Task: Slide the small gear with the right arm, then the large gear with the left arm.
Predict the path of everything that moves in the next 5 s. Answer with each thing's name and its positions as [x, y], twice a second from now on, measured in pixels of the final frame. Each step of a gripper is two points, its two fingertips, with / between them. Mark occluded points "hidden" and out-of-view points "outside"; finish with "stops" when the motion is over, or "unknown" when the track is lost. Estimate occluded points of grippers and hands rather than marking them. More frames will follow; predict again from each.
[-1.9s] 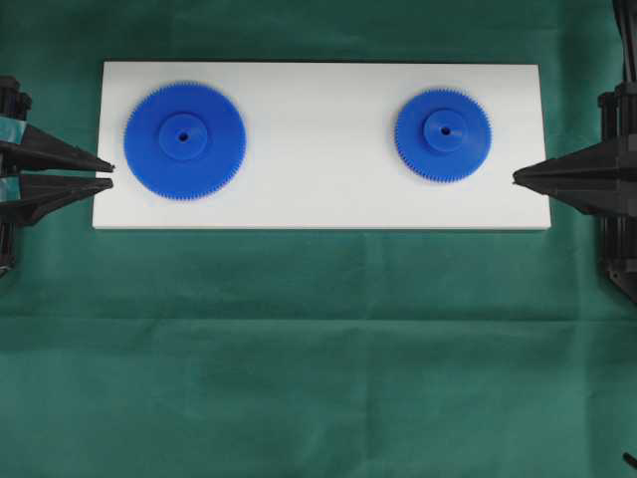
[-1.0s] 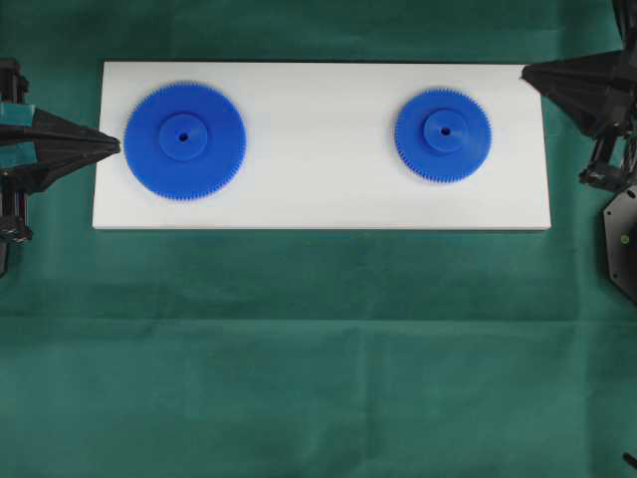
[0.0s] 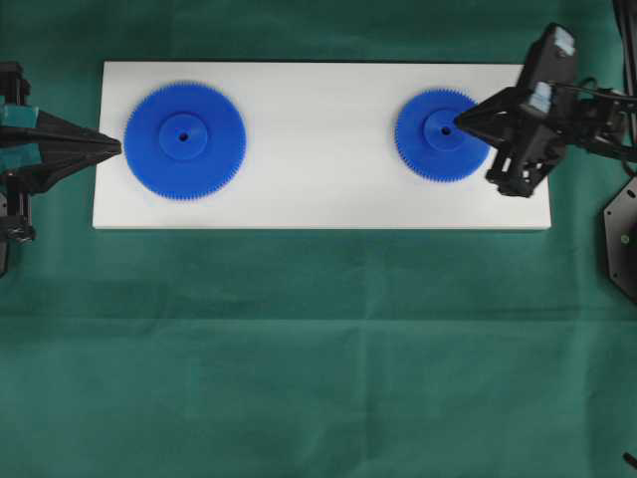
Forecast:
small blue gear: [443, 135] [443, 135] [443, 135] [436, 133] [419, 131] [363, 130] [303, 133] [270, 142] stops
large blue gear: [185, 140] [185, 140] [185, 140] [185, 140] [185, 140] [185, 140] [178, 141] [163, 143] stops
robot's left gripper: [125, 144]/[125, 144] [124, 146]/[124, 146] [125, 147]/[125, 148] [125, 148]/[125, 148] [125, 149]/[125, 149] [125, 150]/[125, 150] [124, 150]/[124, 150] [125, 153]/[125, 153] [124, 153]/[124, 153] [124, 158]/[124, 158] [107, 157]/[107, 157]
robot's right gripper: [458, 141]/[472, 115] [441, 149]/[455, 124] [444, 146]/[459, 122] [435, 147]/[450, 123] [444, 153]/[459, 130] [418, 147]/[434, 124] [303, 155]/[315, 129] [274, 162]/[285, 134] [274, 161]/[285, 134] [266, 152]/[276, 122] [250, 132]/[259, 99]

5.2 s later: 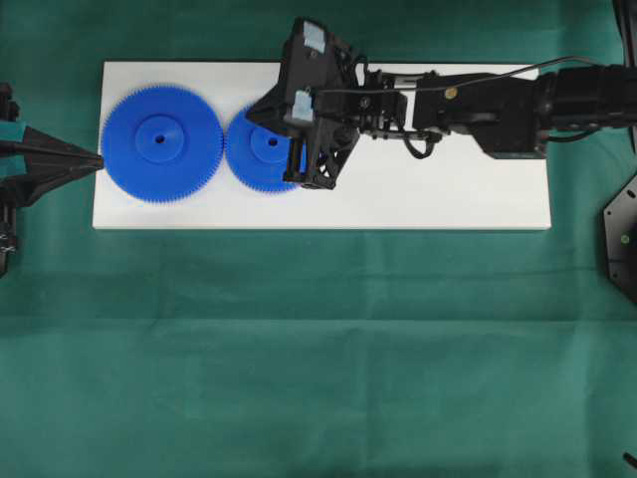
small blue gear: [272, 146] [272, 146] [277, 144] [369, 131] [446, 151] [475, 157] [486, 158] stops
robot's left gripper: [107, 158]/[107, 158] [107, 158]/[107, 158] [107, 158]/[107, 158] [107, 158]/[107, 158] [108, 158]/[108, 158] [109, 158]/[109, 158] [111, 160]/[111, 160] [111, 160]/[111, 160] [110, 148]/[110, 148] [105, 97]/[105, 97] [154, 127]/[154, 127]
robot's right gripper: [254, 137]/[263, 105] [272, 161]/[281, 131] [287, 162]/[296, 133] [378, 151]/[392, 126] [460, 171]/[478, 152] [495, 176]/[514, 158] [487, 163]/[505, 141] [476, 124]/[489, 95] [494, 128]/[504, 96] [493, 130]/[502, 99] [482, 139]/[491, 108]

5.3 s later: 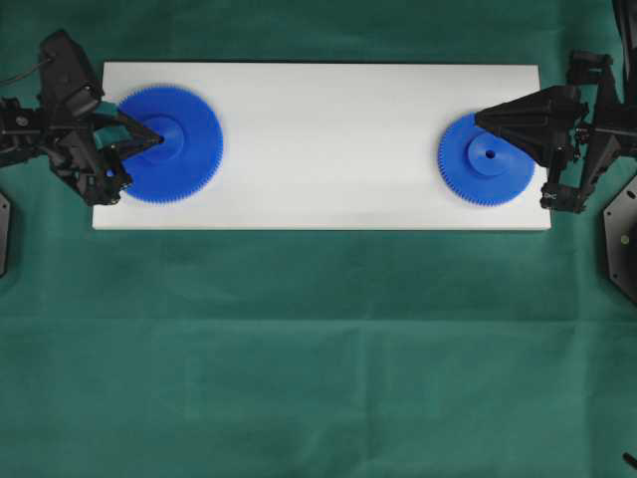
small blue gear: [487, 158] [487, 158] [487, 158] [487, 158] [490, 159] [509, 161] [516, 161] stops
large blue gear: [161, 143] [163, 143] [175, 140] [198, 138] [296, 140] [403, 152] [403, 155] [388, 155] [332, 153] [264, 147] [198, 147]
robot's left gripper: [169, 131]/[169, 131] [178, 130]/[178, 130] [179, 134]/[179, 134] [180, 137]/[180, 137] [312, 138]/[312, 138] [424, 149]/[424, 149] [412, 152]/[412, 152] [403, 154]/[403, 154] [338, 153]/[338, 153] [248, 139]/[248, 139] [202, 145]/[202, 145]
robot's right gripper: [481, 141]/[490, 110] [480, 146]/[488, 114] [480, 148]/[487, 117] [479, 151]/[486, 119] [477, 156]/[483, 124] [477, 156]/[483, 124] [480, 157]/[486, 125] [483, 158]/[489, 125] [493, 159]/[498, 126] stops

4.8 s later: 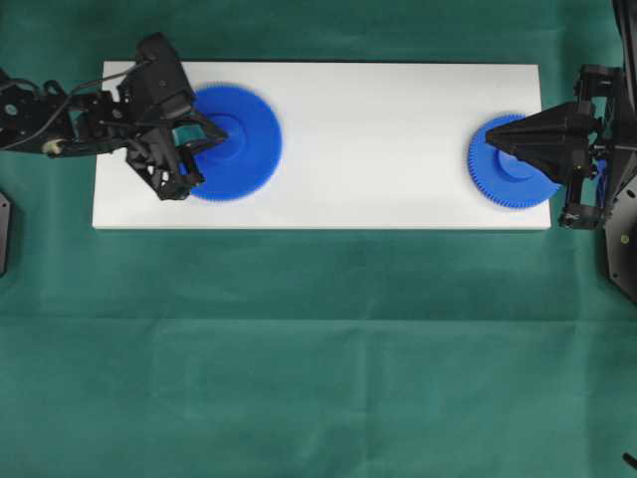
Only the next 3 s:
large blue gear: [222, 142] [160, 153] [152, 156] [143, 158] stops
robot's left gripper: [222, 144]/[222, 144] [161, 154]/[161, 154] [155, 144]/[155, 144] [142, 131]/[142, 131] [103, 147]/[103, 147] [101, 155]/[101, 155] [105, 174]/[105, 174]
robot's right gripper: [493, 162]/[498, 129] [493, 166]/[497, 132] [492, 167]/[497, 134] [492, 170]/[496, 136] [492, 170]/[496, 137] [492, 170]/[496, 136] [494, 177]/[497, 145]

